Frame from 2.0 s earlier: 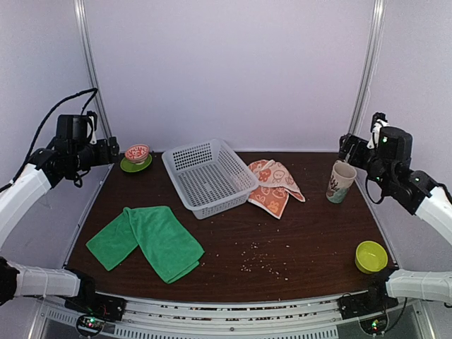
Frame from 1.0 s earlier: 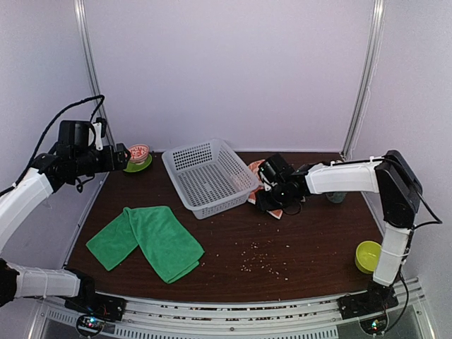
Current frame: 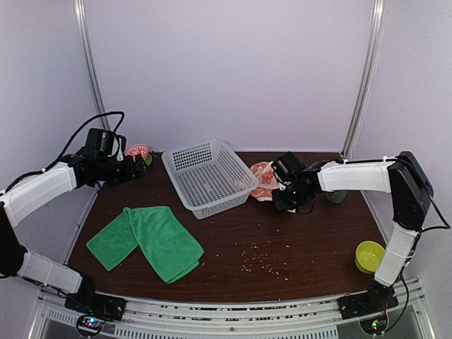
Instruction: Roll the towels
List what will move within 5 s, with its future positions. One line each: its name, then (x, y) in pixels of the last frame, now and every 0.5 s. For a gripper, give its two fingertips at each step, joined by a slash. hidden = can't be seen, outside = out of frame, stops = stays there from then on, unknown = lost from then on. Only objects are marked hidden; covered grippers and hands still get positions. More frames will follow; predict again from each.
orange rabbit-patterned towel: (277, 186) (279, 186) (283, 190) (285, 198) (284, 205) stops
green towel: (147, 240) (147, 240) (147, 240) (147, 240) (147, 240) (147, 240) (147, 240) (147, 240) (146, 240) (136, 240) (118, 224)
white plastic basket: (210, 178) (210, 178) (210, 174) (209, 163) (212, 149) (215, 152) (215, 158) stops
robot's left gripper: (129, 177)/(150, 169) (167, 182)/(181, 173) (181, 180)/(182, 178) (177, 170)/(178, 167) (199, 170)/(200, 168) (201, 174)/(201, 171) (198, 184)/(204, 158) (135, 213)/(161, 197) (139, 243)/(162, 241) (133, 239)/(134, 239) (110, 213)/(130, 204)
robot's right gripper: (280, 205)/(280, 205) (285, 202)/(285, 202) (288, 192)/(288, 192) (301, 170)/(301, 170) (308, 182)/(308, 182) (309, 183)/(309, 183) (314, 189)/(314, 189) (289, 210)/(303, 209) (291, 204)/(307, 204) (297, 199)/(313, 199) (281, 210)/(296, 211)

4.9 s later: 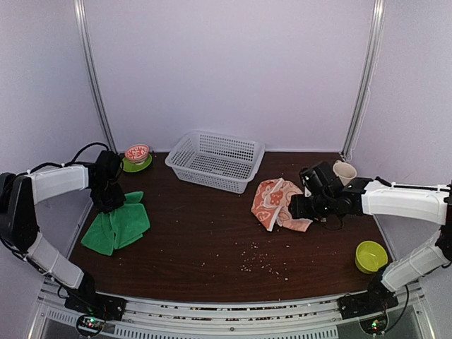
orange rabbit-patterned towel: (284, 205) (284, 205) (284, 205) (301, 125) (234, 232) (232, 255) (235, 254) (236, 253) (234, 251) (234, 250) (230, 251)
robot's left gripper: (111, 210)/(118, 206) (112, 209)/(137, 199) (102, 211)/(127, 201) (81, 186)/(104, 171) (92, 192)/(114, 182) (138, 230)/(161, 231) (160, 233)/(180, 236) (167, 238)/(181, 240) (174, 237)/(175, 237) (167, 235)/(168, 235) (162, 237)/(163, 237)
robot's right gripper: (288, 208)/(304, 208) (266, 220)/(277, 223) (267, 224)/(267, 224) (343, 21)/(344, 22) (283, 184)/(284, 184) (300, 217)/(301, 217) (300, 212)/(301, 212) (301, 210)/(301, 210) (299, 211)/(299, 211) (307, 195)/(323, 206) (299, 209)/(316, 210)

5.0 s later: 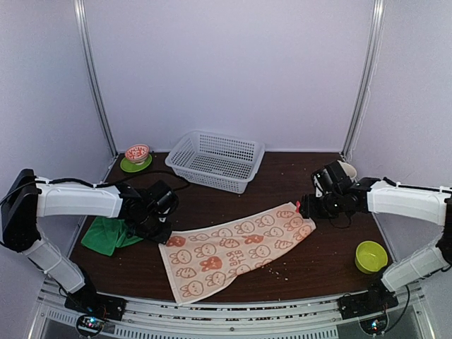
orange rabbit-patterned towel: (230, 251) (228, 251) (228, 252) (228, 252) (230, 254) (232, 256) (232, 254) (231, 250) (226, 200) (229, 216) (237, 239)
robot's left gripper: (162, 237)/(163, 237) (160, 237)/(160, 237) (160, 236)/(160, 236) (157, 233)/(164, 235) (152, 232)/(168, 233) (152, 237)/(167, 235) (159, 234)/(170, 233) (161, 234)/(162, 233) (144, 171)/(145, 171) (114, 173)/(114, 173) (156, 198)/(157, 198)
robot's right gripper: (299, 209)/(316, 210) (283, 190)/(297, 191) (286, 204)/(296, 205) (287, 205)/(288, 205) (294, 211)/(294, 211) (298, 217)/(298, 217) (298, 217)/(298, 217) (298, 213)/(298, 213) (311, 167)/(311, 167) (344, 164)/(344, 164) (315, 206)/(316, 207)

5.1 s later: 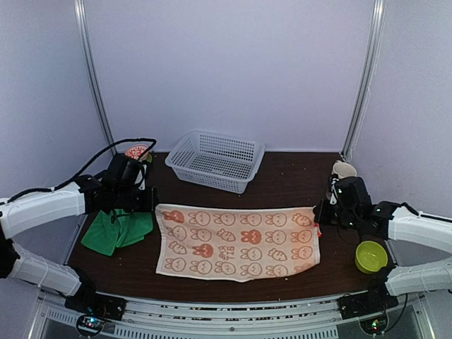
orange rabbit-patterned towel: (238, 242) (241, 235) (240, 222) (239, 228) (239, 234) (240, 237) (241, 239) (241, 240) (241, 240) (241, 241) (244, 244)
robot's left gripper: (157, 201)/(158, 201) (169, 193)/(169, 193) (170, 186)/(170, 186) (161, 203)/(162, 203) (160, 210)/(161, 210) (162, 221)/(162, 221) (163, 230)/(163, 230) (157, 233)/(166, 234) (156, 219)/(171, 219) (176, 237)/(179, 237) (169, 243)/(178, 243)
robot's right gripper: (315, 209)/(315, 209) (307, 195)/(307, 195) (302, 186)/(302, 186) (310, 198)/(310, 198) (312, 209)/(312, 209) (314, 221)/(314, 221) (313, 225)/(314, 225) (310, 232)/(319, 234) (308, 218)/(317, 220) (303, 236)/(312, 238) (306, 236)/(320, 240)

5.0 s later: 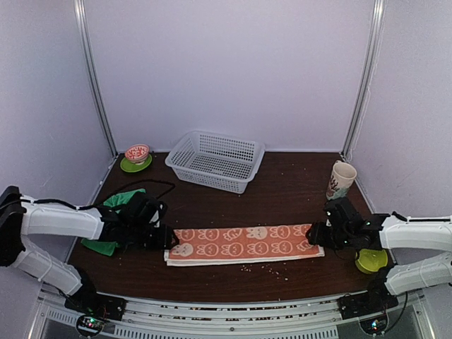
orange rabbit-patterned towel: (244, 244) (244, 244) (244, 244) (244, 244) (250, 242) (251, 240) (239, 242) (228, 244) (221, 248) (219, 249) (217, 249)
robot's left gripper: (167, 242)/(178, 241) (181, 221)/(194, 221) (196, 233)/(206, 234) (197, 236)/(207, 237) (195, 234)/(205, 235) (185, 223)/(195, 223) (166, 221)/(176, 221) (150, 223)/(160, 222) (142, 228)/(152, 226) stops
robot's right gripper: (307, 234)/(321, 238) (313, 232)/(327, 238) (314, 241)/(322, 245) (317, 243)/(317, 243) (323, 226)/(323, 226) (316, 208)/(317, 208) (279, 210)/(279, 210) (229, 219)/(229, 219) (206, 232)/(206, 232) (198, 233)/(198, 233) (193, 237)/(194, 237)

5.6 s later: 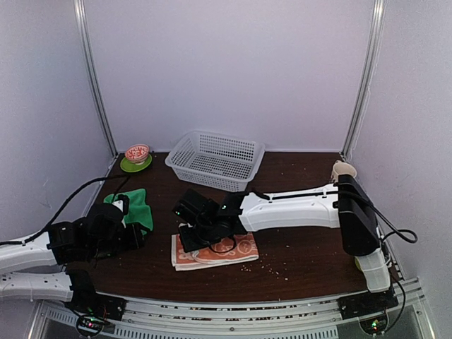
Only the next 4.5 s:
orange rabbit-patterned towel: (215, 250) (212, 250) (210, 250) (207, 251) stops
robot's left gripper: (140, 233)/(149, 231) (140, 233)/(149, 232) (140, 234)/(149, 232) (144, 244)/(153, 242) (140, 237)/(149, 235) (140, 237)/(149, 235) (152, 232)/(162, 231) (157, 232)/(167, 231) (160, 230)/(170, 230) (172, 230)/(182, 230)
robot's right gripper: (188, 242)/(188, 242) (187, 241)/(187, 241) (184, 237)/(184, 237) (178, 234)/(179, 234) (180, 244)/(181, 243) (188, 236)/(206, 231) (233, 233)/(252, 229) (243, 240)/(259, 237) (253, 236)/(267, 235) (225, 216)/(236, 214)

